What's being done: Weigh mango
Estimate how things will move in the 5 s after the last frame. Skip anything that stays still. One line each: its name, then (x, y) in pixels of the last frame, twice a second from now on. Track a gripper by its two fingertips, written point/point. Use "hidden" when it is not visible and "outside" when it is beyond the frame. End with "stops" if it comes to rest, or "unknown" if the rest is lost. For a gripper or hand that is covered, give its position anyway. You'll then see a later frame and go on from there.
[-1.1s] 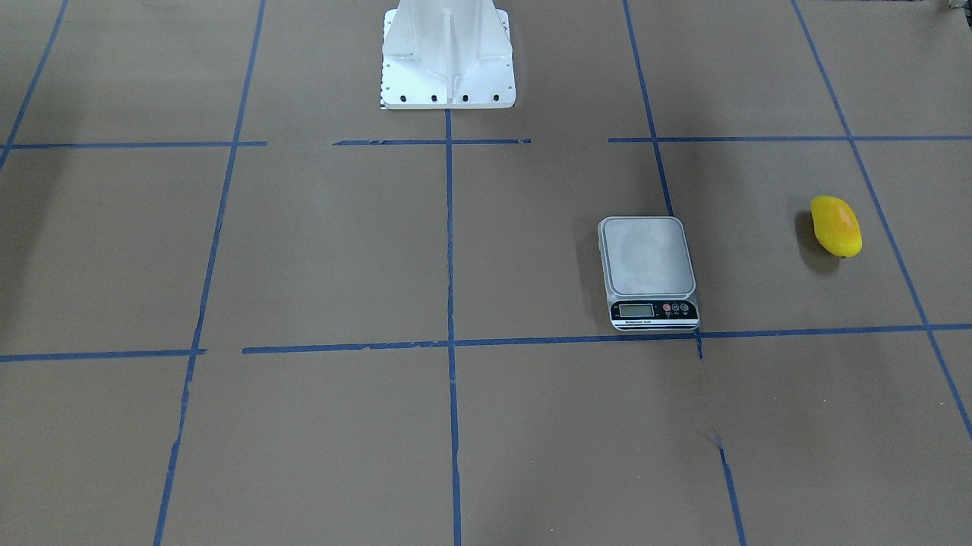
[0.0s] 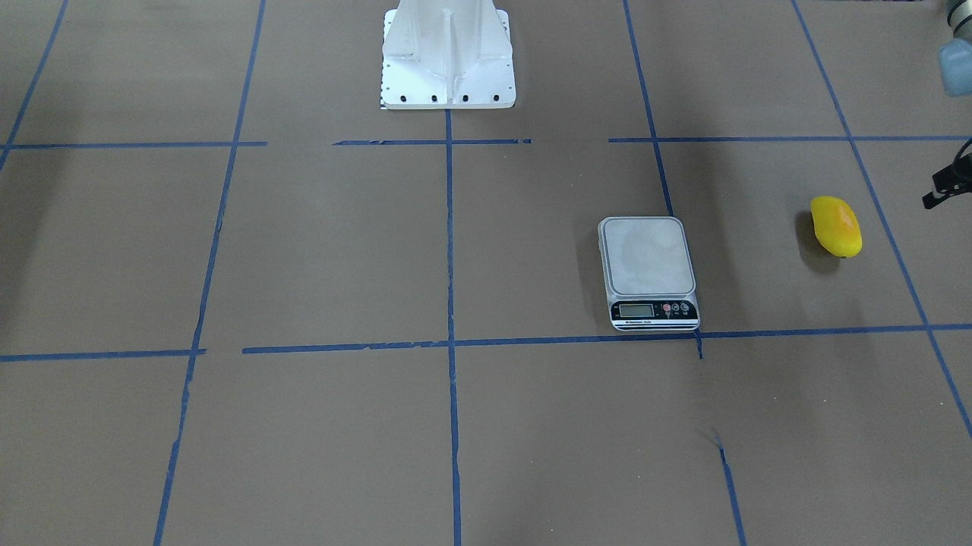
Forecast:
yellow mango: (835, 226) (835, 226) (835, 226) (808, 232) (755, 244) (702, 256) (667, 260) (653, 262) stops
robot's left gripper: outside/(925, 203) (895, 228)/(846, 224) (866, 229)/(820, 225) (845, 228)/(813, 225) (812, 238)/(779, 233) (714, 259)/(681, 257) (671, 262)/(639, 260) (665, 261)/(632, 258) (765, 273)/(708, 265) outside/(911, 230) outside

